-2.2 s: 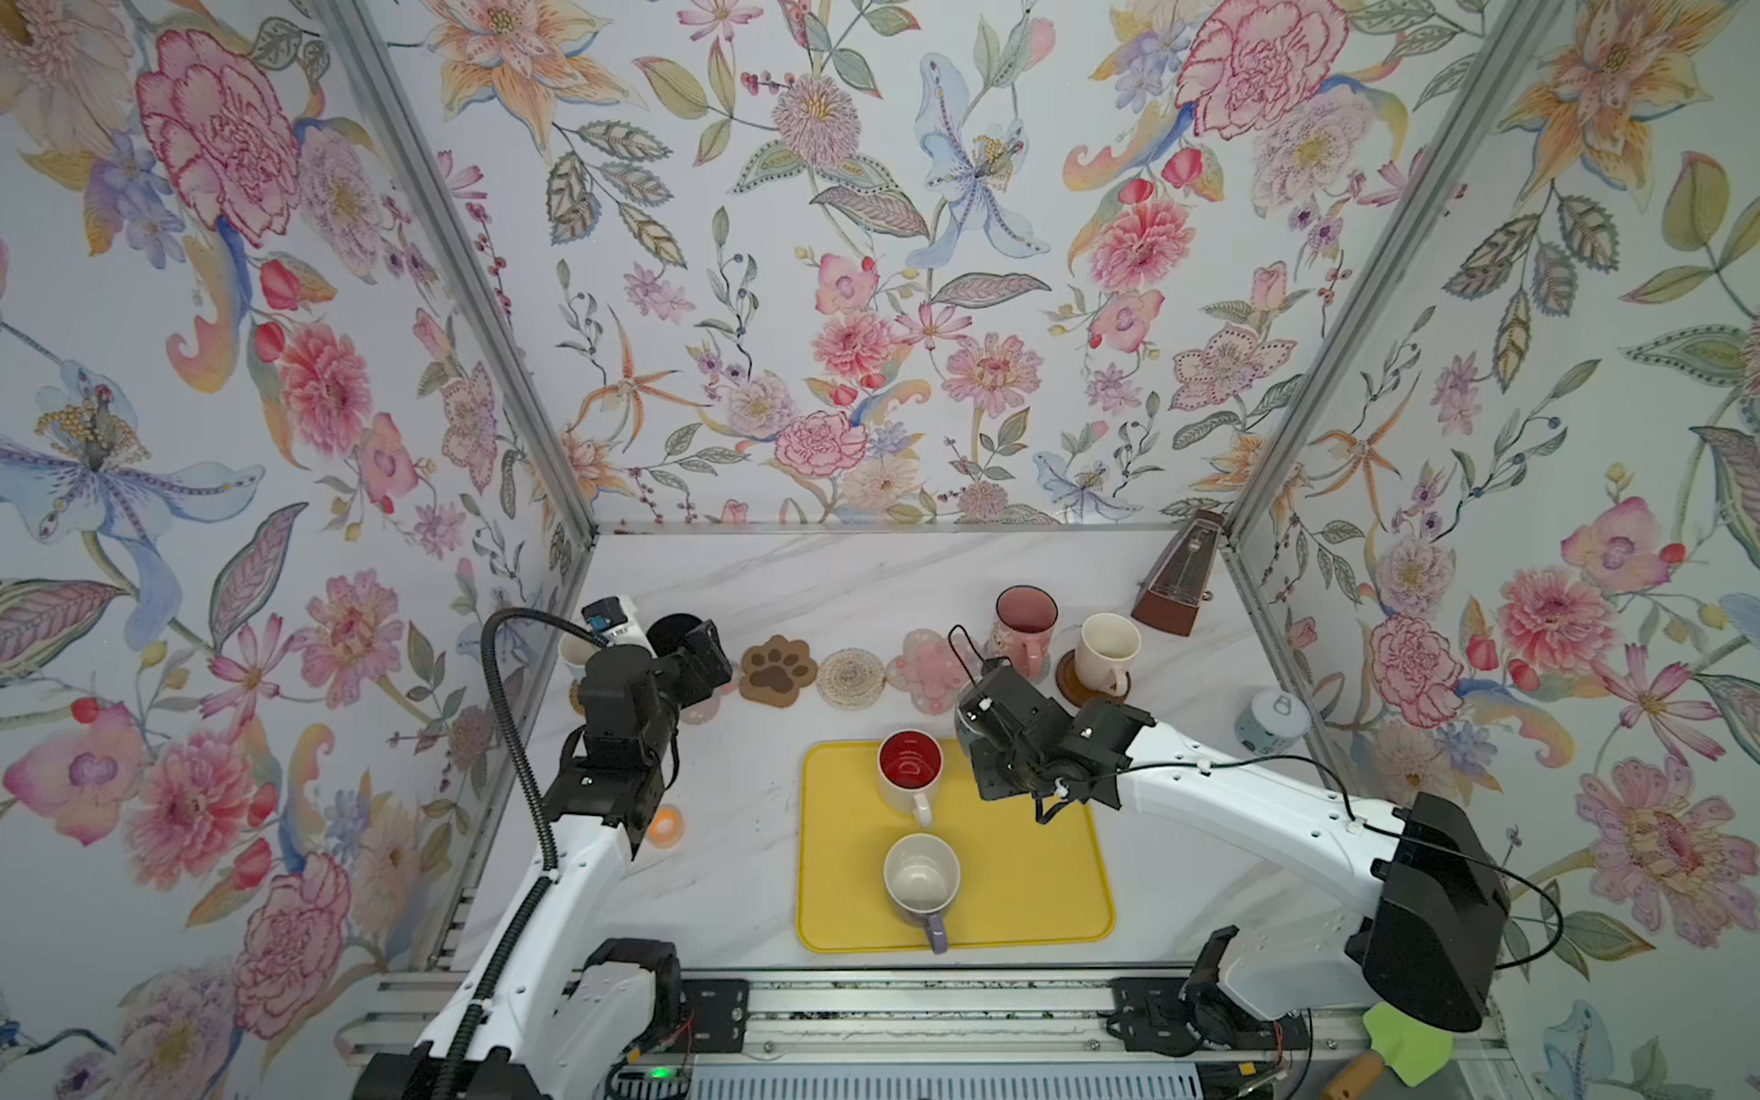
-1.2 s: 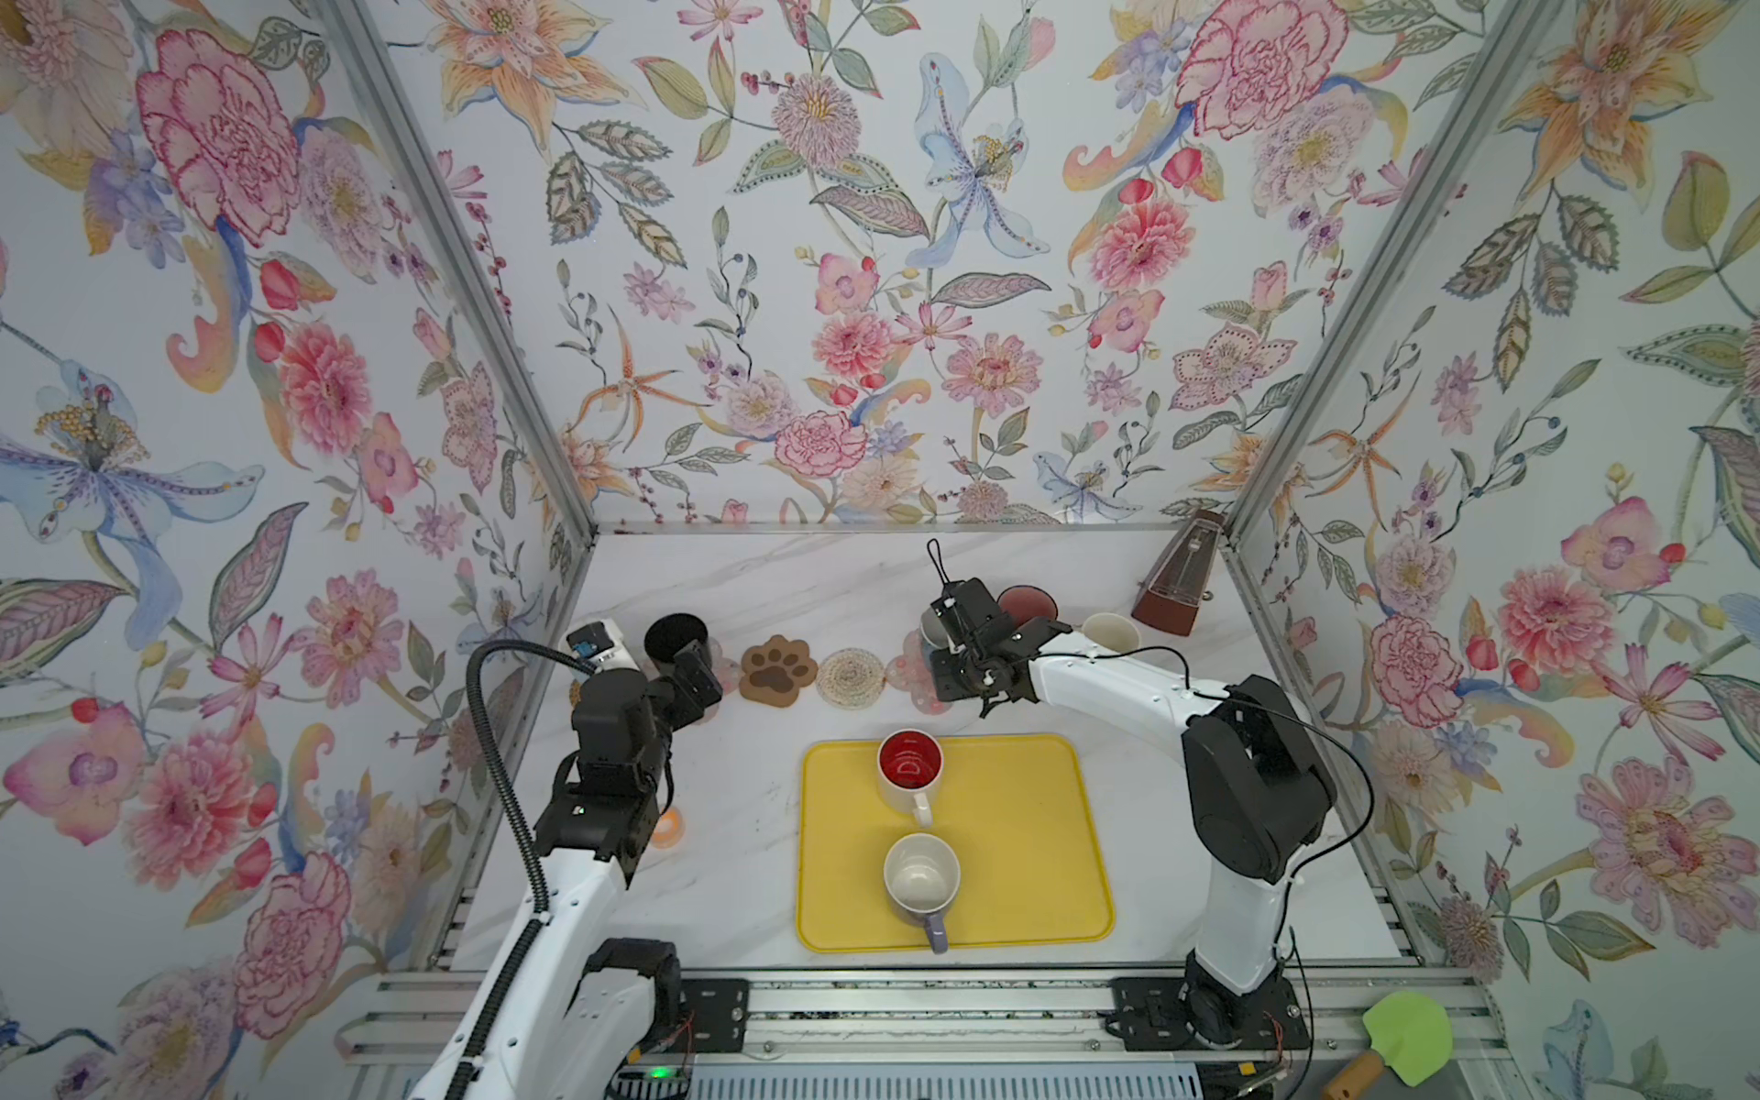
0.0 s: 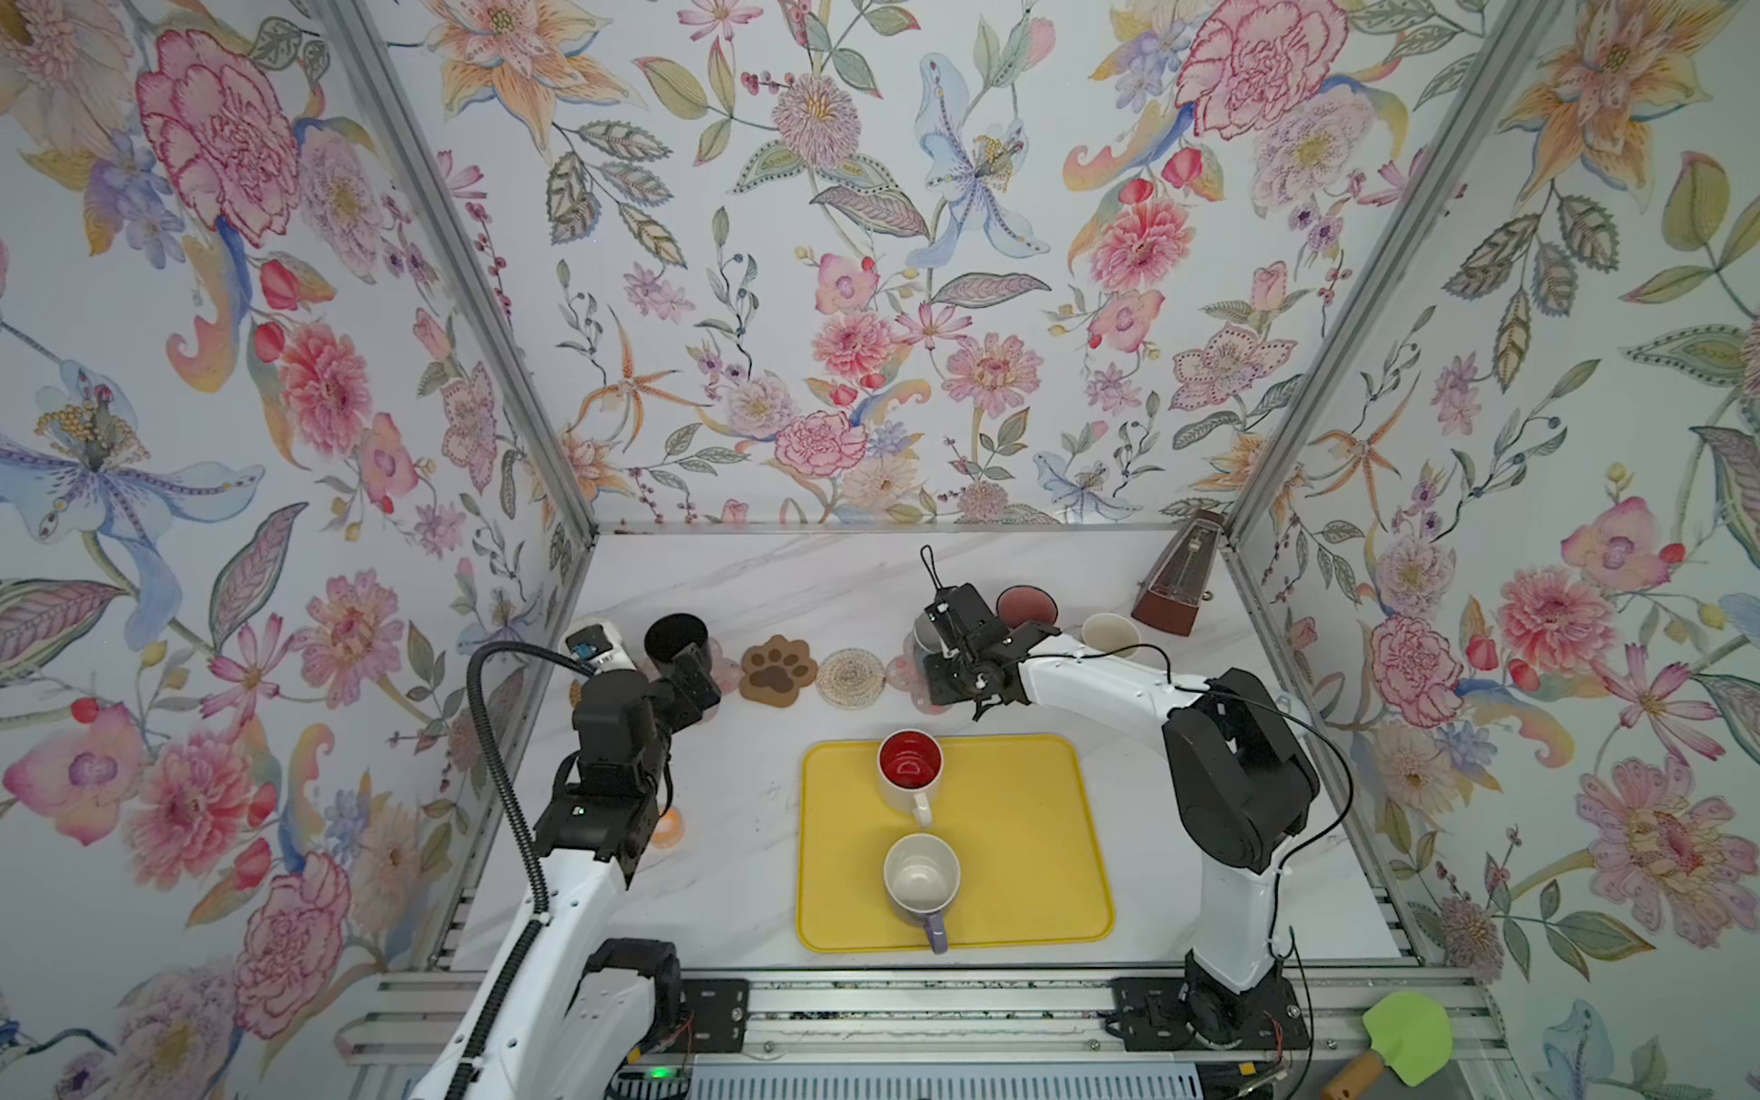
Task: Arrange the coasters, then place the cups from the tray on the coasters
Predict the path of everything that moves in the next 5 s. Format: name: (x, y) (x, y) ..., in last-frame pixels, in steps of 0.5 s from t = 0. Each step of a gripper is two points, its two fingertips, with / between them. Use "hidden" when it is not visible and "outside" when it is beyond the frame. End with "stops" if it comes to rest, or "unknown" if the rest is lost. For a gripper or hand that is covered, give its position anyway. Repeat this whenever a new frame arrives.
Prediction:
left gripper: (649, 654)/(699, 646) (649, 654)/(699, 646) (649, 654)/(699, 646) (651, 656)/(700, 648) (656, 659)/(706, 651) (694, 679)/(743, 672) (788, 751)/(837, 746) (867, 833)/(908, 818) (910, 893)/(955, 885) (921, 914)/(970, 906) (922, 918)/(963, 911)
right gripper: (929, 676)/(941, 668) (929, 682)/(943, 671) (924, 674)/(951, 660) (948, 658)/(977, 636) (969, 647)/(999, 617) (977, 654)/(1005, 624) (993, 667)/(1023, 639) (1006, 686)/(1036, 656) (1011, 701)/(1041, 670) stops

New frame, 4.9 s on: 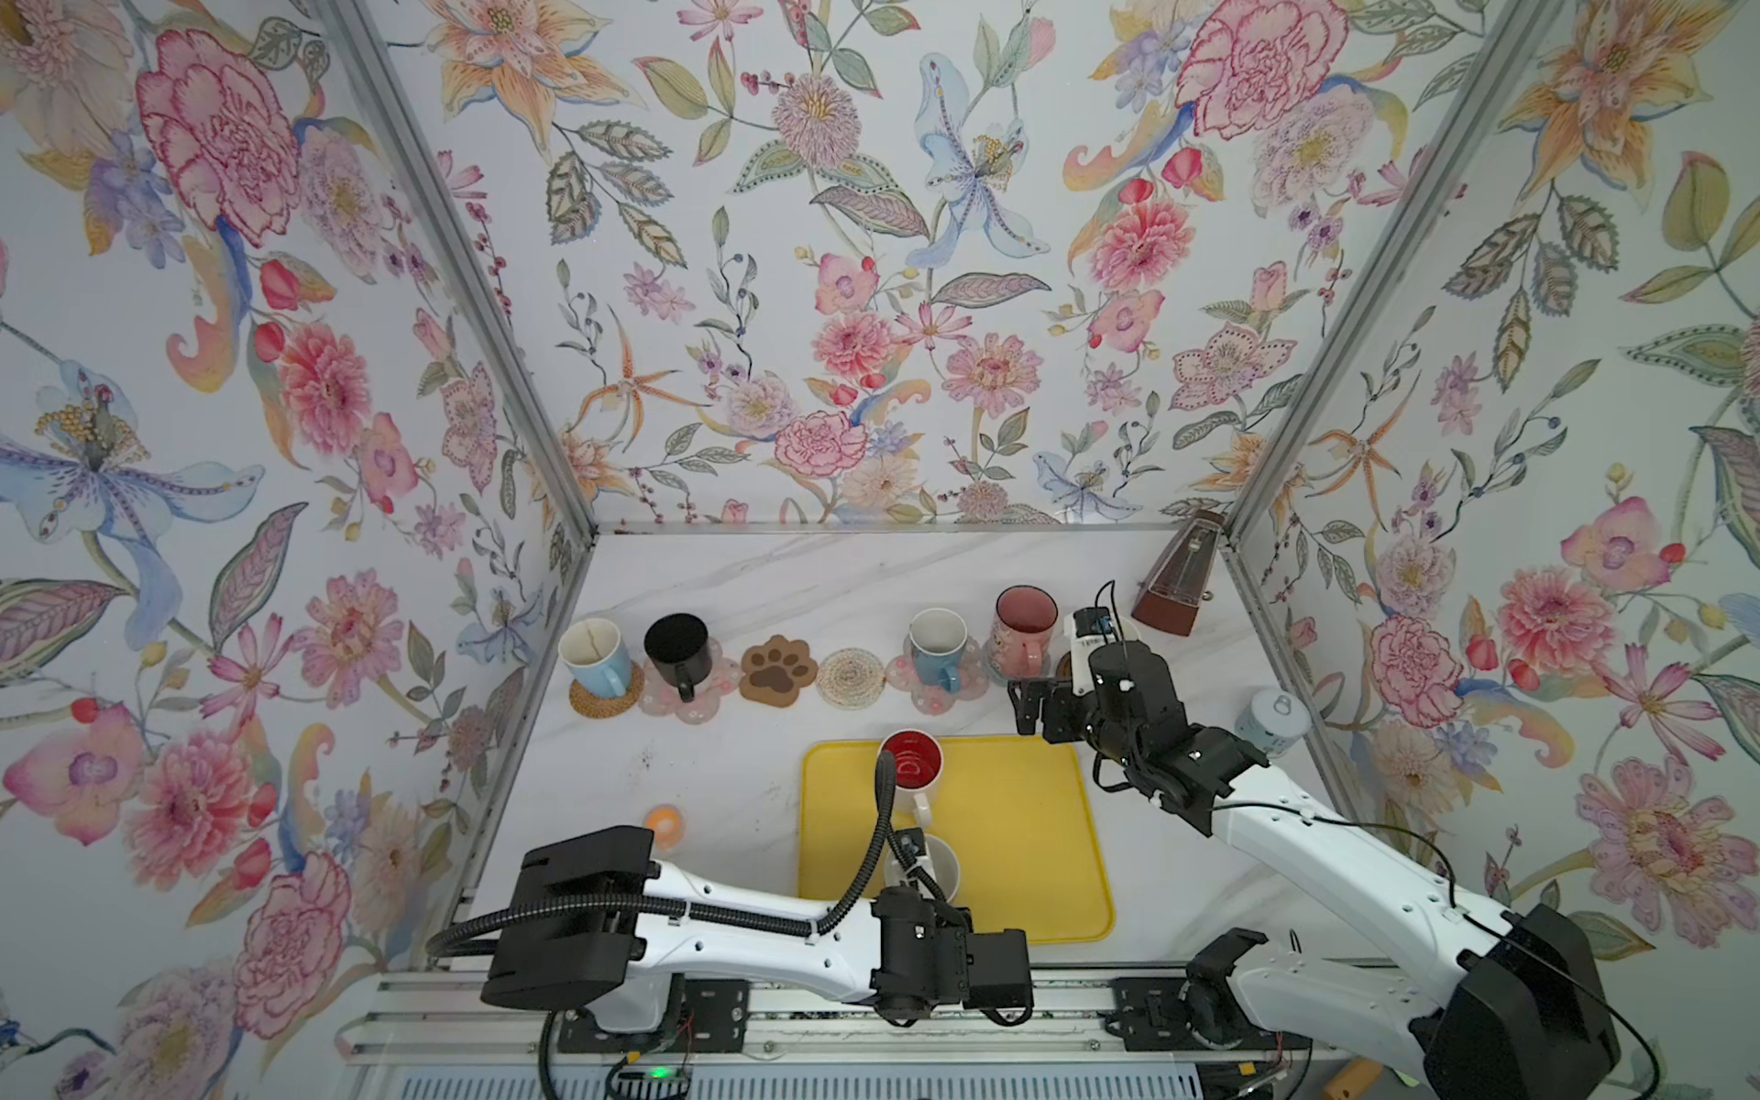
lavender mug with cream interior: (921, 883) (920, 882) (914, 880) (898, 871) (864, 826) (831, 781) (787, 702) (772, 658) stops
left gripper: (921, 918)/(965, 910) (925, 918)/(955, 914) (928, 919)/(944, 916) (916, 912)/(930, 910) (876, 867)/(890, 865) (836, 822)/(850, 819) (791, 740)/(805, 738) (770, 691)/(784, 691) stops

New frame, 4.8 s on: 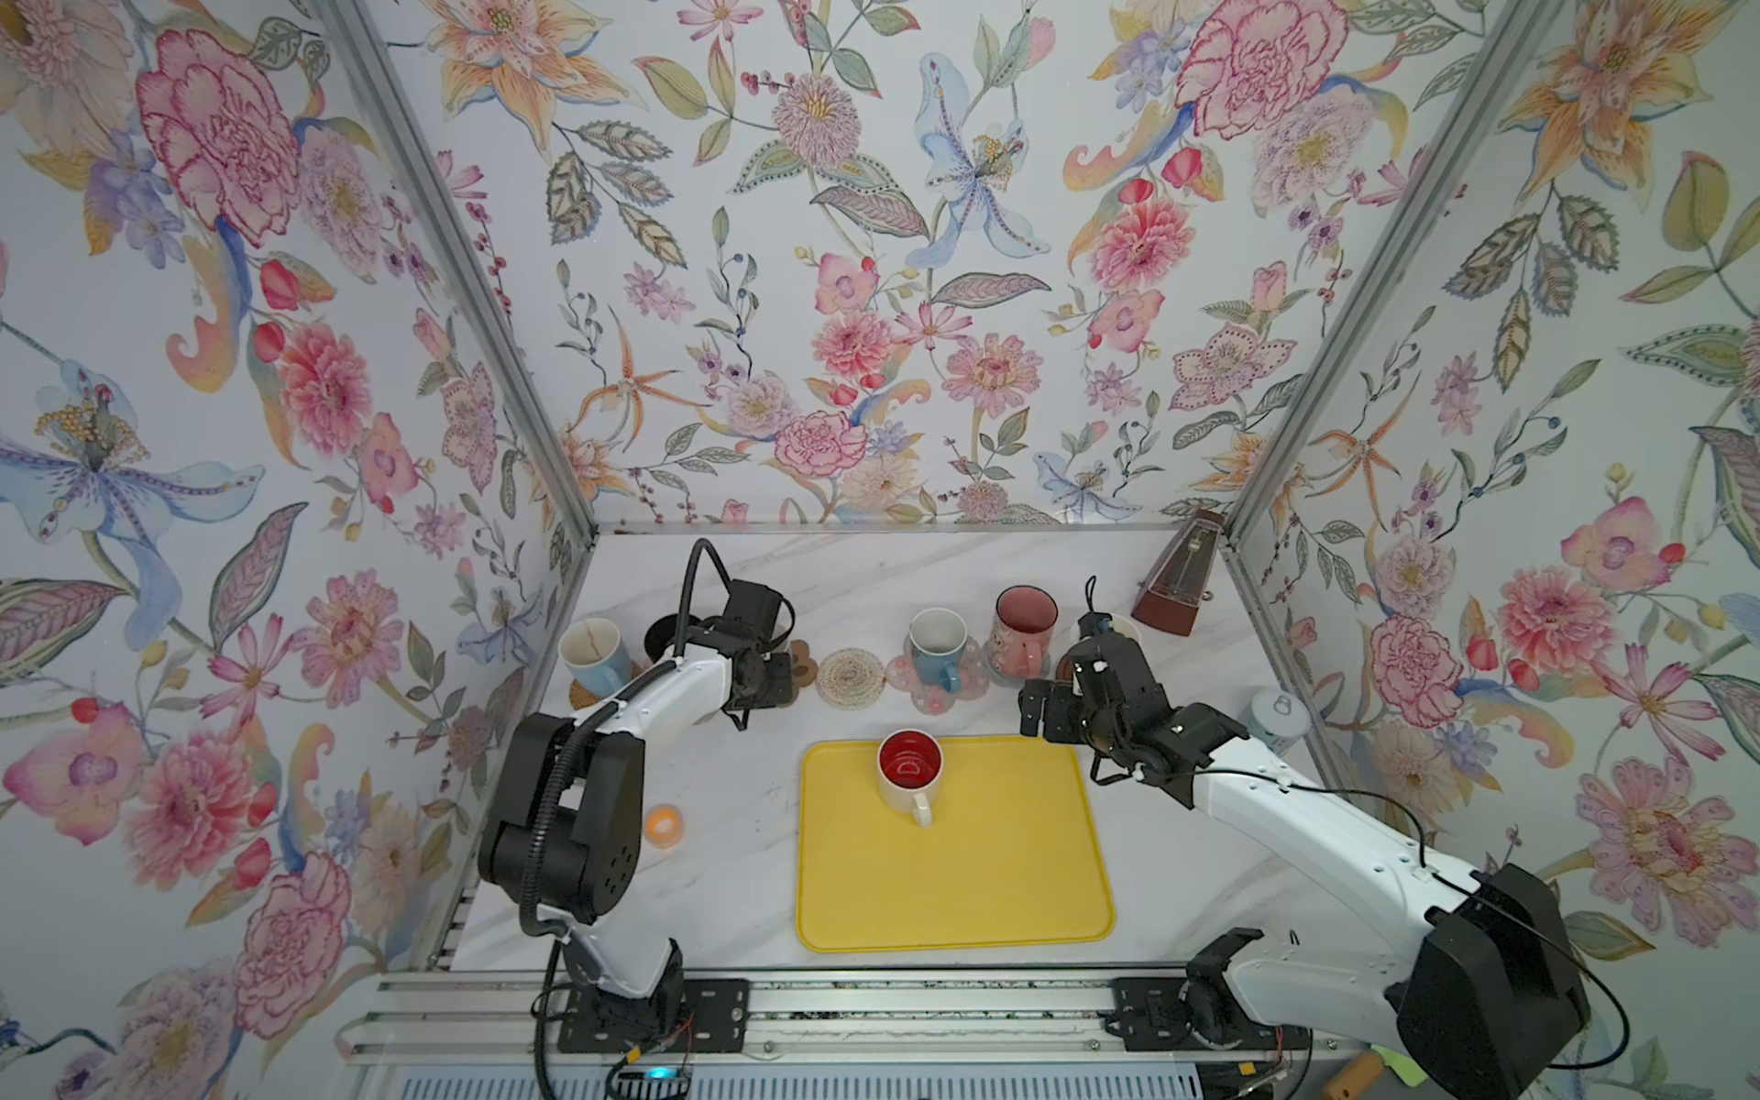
left gripper: (767, 676)/(781, 676) (767, 680)/(781, 680) (766, 682)/(784, 682) (758, 679)/(790, 677) (740, 624)/(784, 621) (720, 613)/(767, 609) (714, 635)/(761, 631) (712, 638)/(758, 634) (705, 642)/(751, 637) (696, 649)/(743, 644) (690, 656)/(737, 650)
right gripper: (1026, 715)/(1056, 685) (1026, 715)/(1056, 685) (1026, 715)/(1056, 685) (1026, 715)/(1056, 685) (1024, 710)/(1054, 678) (1015, 710)/(1045, 677) (978, 754)/(1003, 717) (940, 806)/(961, 766) (925, 819)/(945, 783) (918, 813)/(939, 787) (915, 806)/(934, 790)

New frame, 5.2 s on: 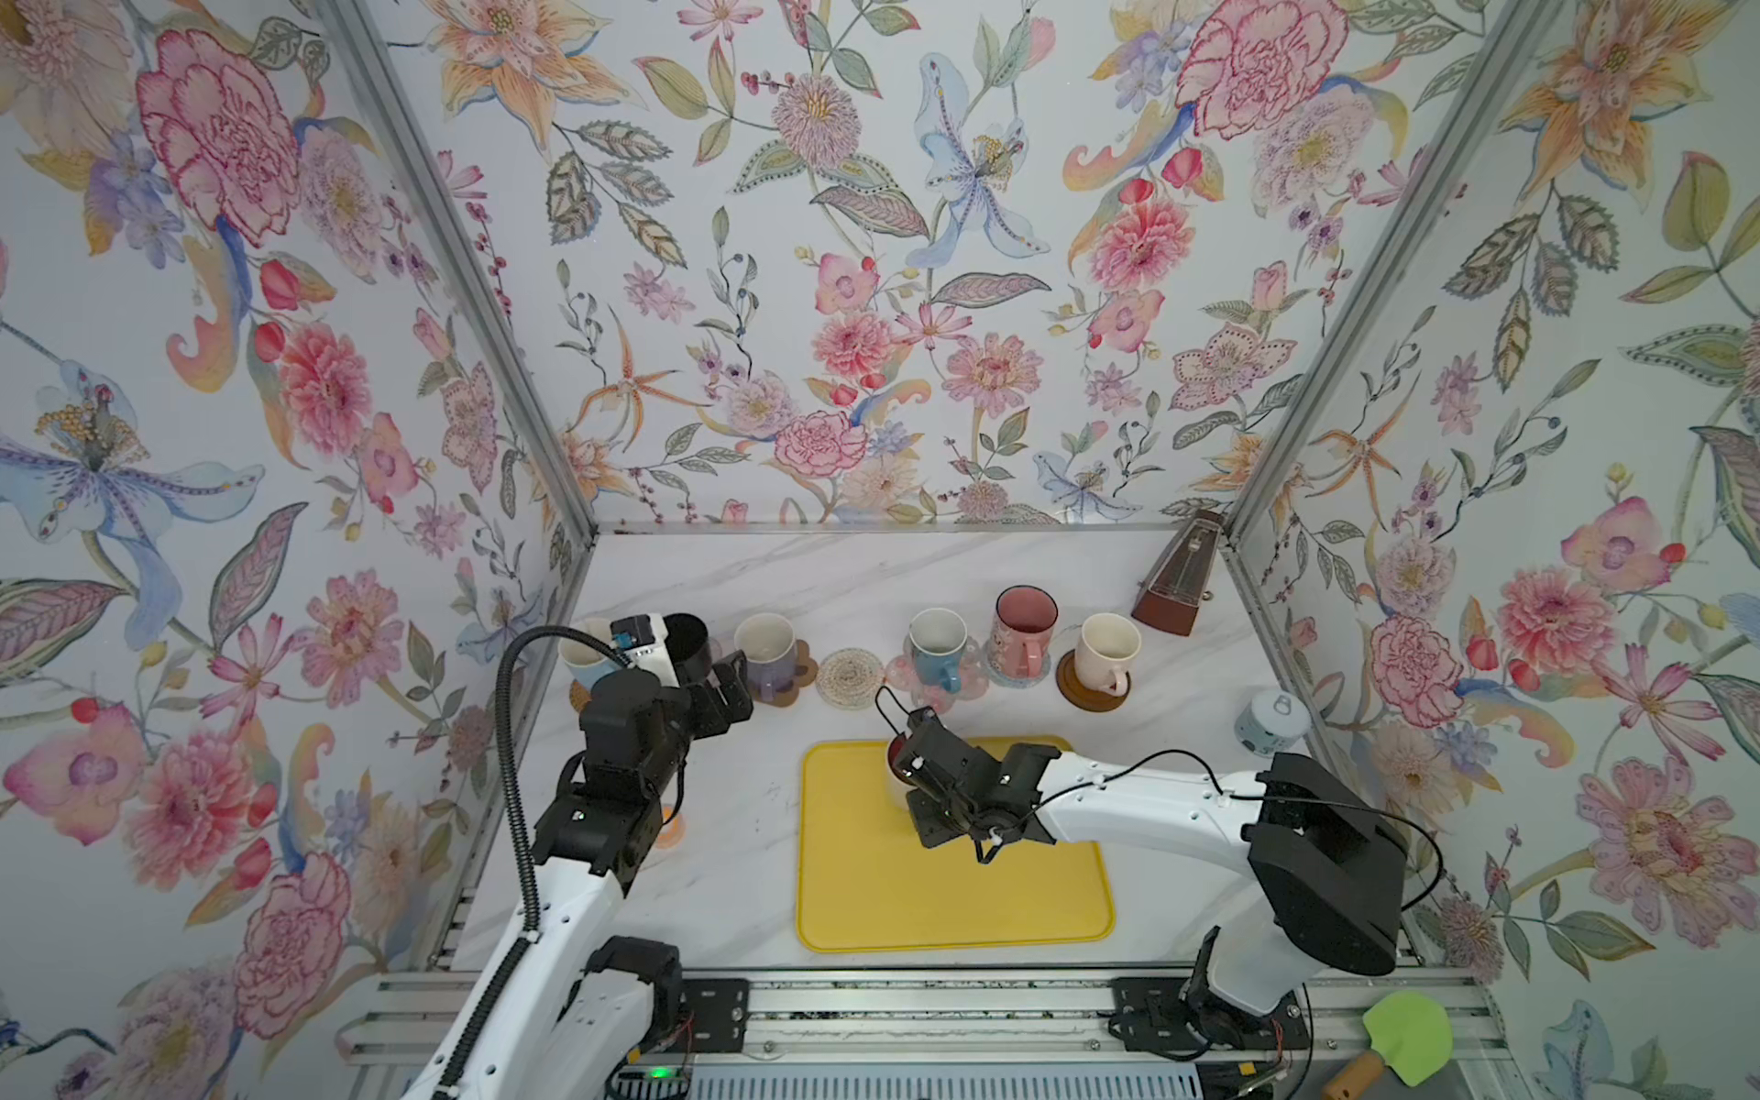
white mug with red interior: (919, 770) (916, 762) (891, 685) (870, 662) (857, 657) stops
right gripper: (919, 803)/(932, 792) (916, 795)/(929, 784) (894, 723)/(907, 712) (869, 696)/(882, 685) (855, 687)/(869, 676) (852, 685)/(866, 674) (850, 687)/(863, 676) (849, 687)/(864, 676) (845, 687)/(868, 672) (845, 681)/(878, 661) (892, 669)/(923, 634)

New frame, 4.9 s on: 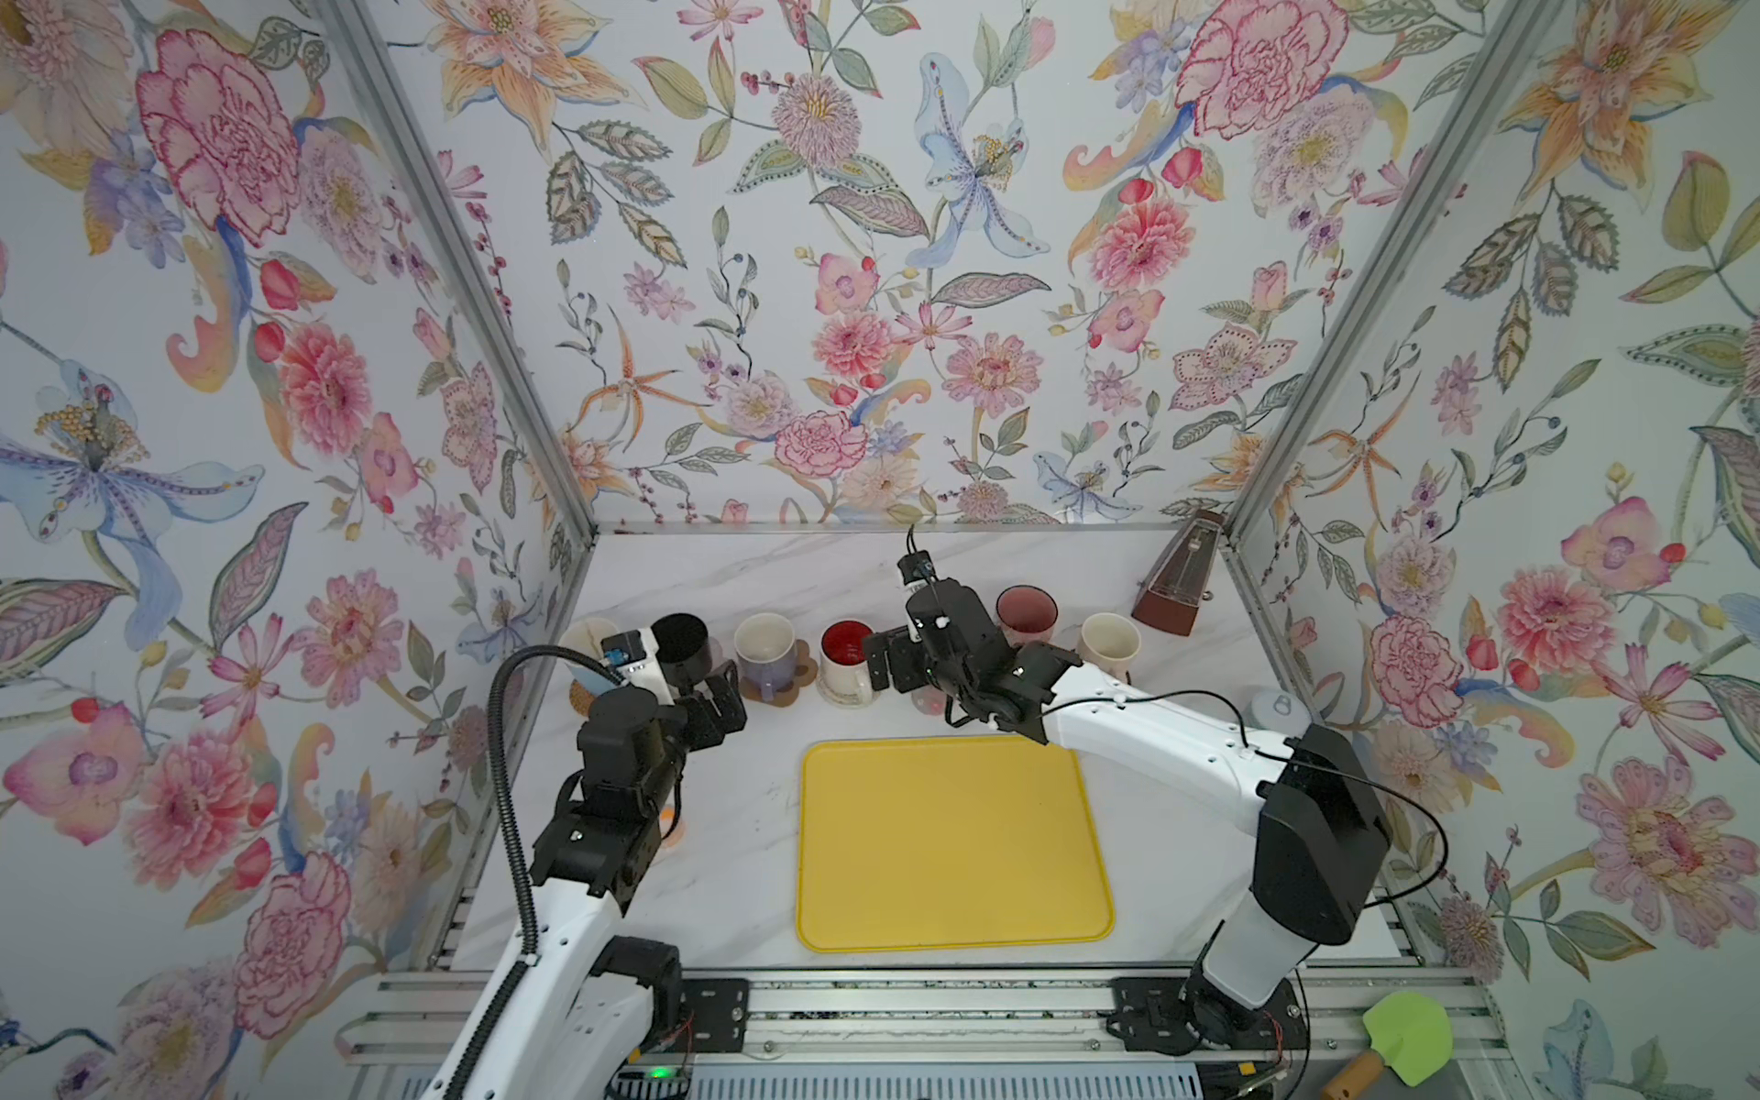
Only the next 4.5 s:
left gripper: (682, 668)/(729, 663) (649, 685)/(701, 674) (580, 720)/(646, 704) (577, 726)/(641, 709) (578, 728)/(640, 711) (591, 715)/(652, 701) (613, 688)/(675, 678) (630, 665)/(693, 660) stops
right gripper: (872, 668)/(902, 632) (971, 671)/(1009, 641) (1149, 690)/(1251, 709) (1153, 685)/(1248, 704) (1155, 678)/(1244, 697) stops

